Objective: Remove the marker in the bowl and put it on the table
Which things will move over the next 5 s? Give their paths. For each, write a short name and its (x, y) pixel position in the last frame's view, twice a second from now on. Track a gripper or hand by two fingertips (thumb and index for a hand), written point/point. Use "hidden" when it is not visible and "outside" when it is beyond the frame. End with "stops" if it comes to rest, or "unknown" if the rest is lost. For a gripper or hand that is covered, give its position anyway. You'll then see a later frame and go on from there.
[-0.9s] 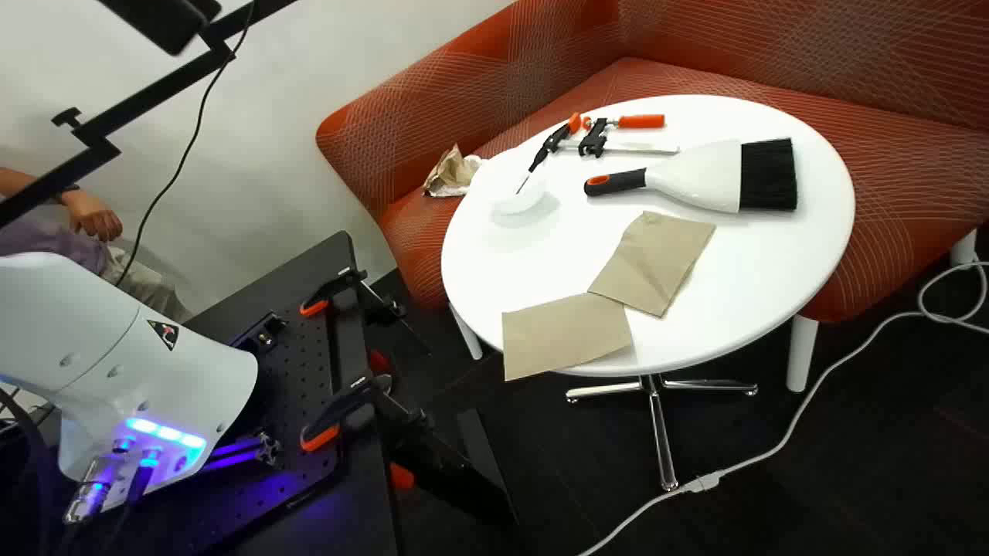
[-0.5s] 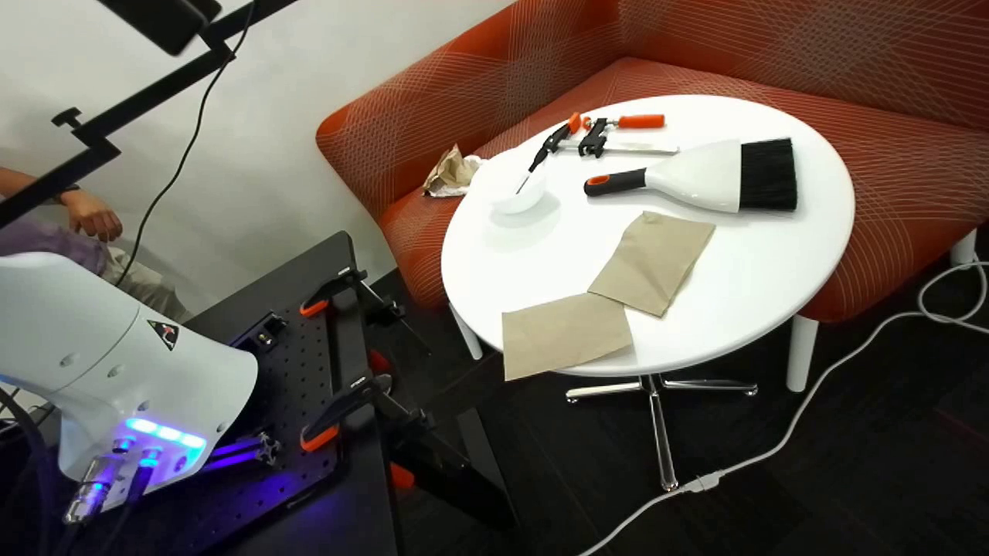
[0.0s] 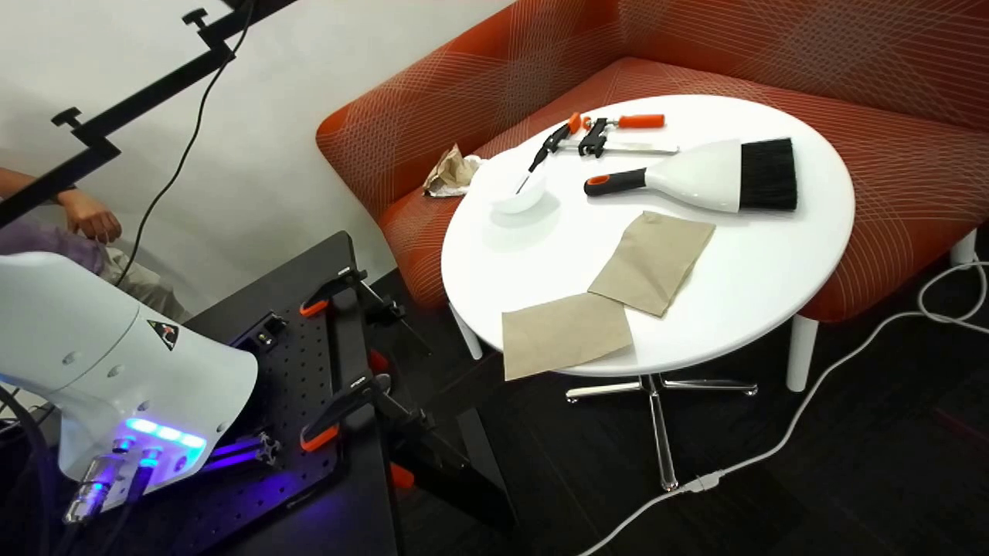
human hand on the left: outside (22, 176)/(42, 208) (51, 175)/(88, 187) (34, 175)/(70, 185) outside outside outside outside outside outside outside
gripper: outside (383, 19)/(358, 17) (429, 67)/(407, 57) (443, 88)/(421, 75) (445, 88)/(424, 75) (451, 106)/(429, 92) (470, 127)/(448, 112) (496, 145)/(474, 128) (511, 157)/(498, 146) (524, 162)/(512, 150) (530, 173)/(518, 162)

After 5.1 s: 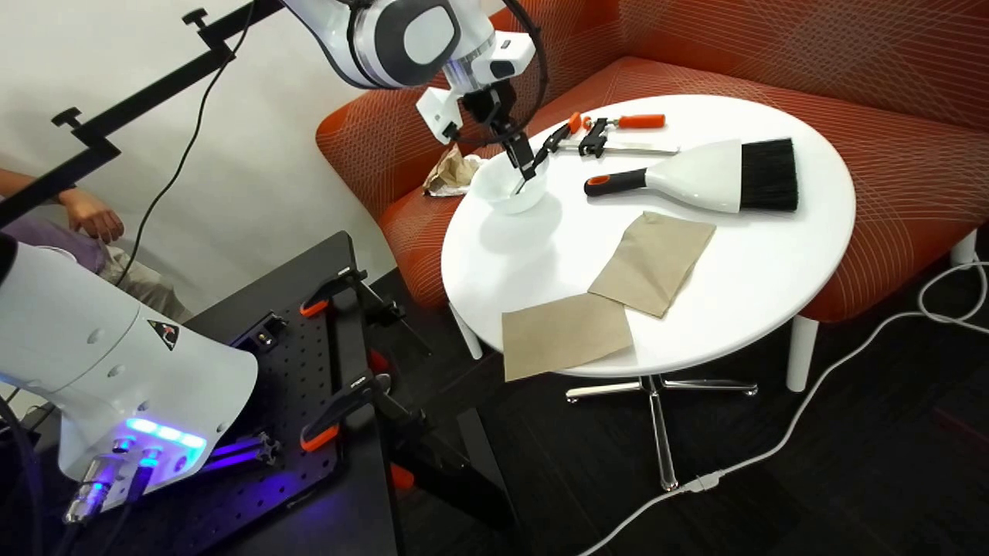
black and white marker: (530, 173) (530, 173) (519, 162) (503, 126) (527, 134) (533, 187) (533, 222) (533, 257) (535, 266) (542, 281) (544, 287)
gripper: (530, 175)/(519, 164) (533, 183)/(527, 177) (524, 167)/(521, 164) (508, 128)/(506, 126) (534, 138)/(533, 136) (539, 190)/(538, 186) (536, 251)/(537, 247) (535, 270)/(536, 266) (537, 274)/(539, 269) (537, 284)/(543, 273) (530, 278)/(546, 246)

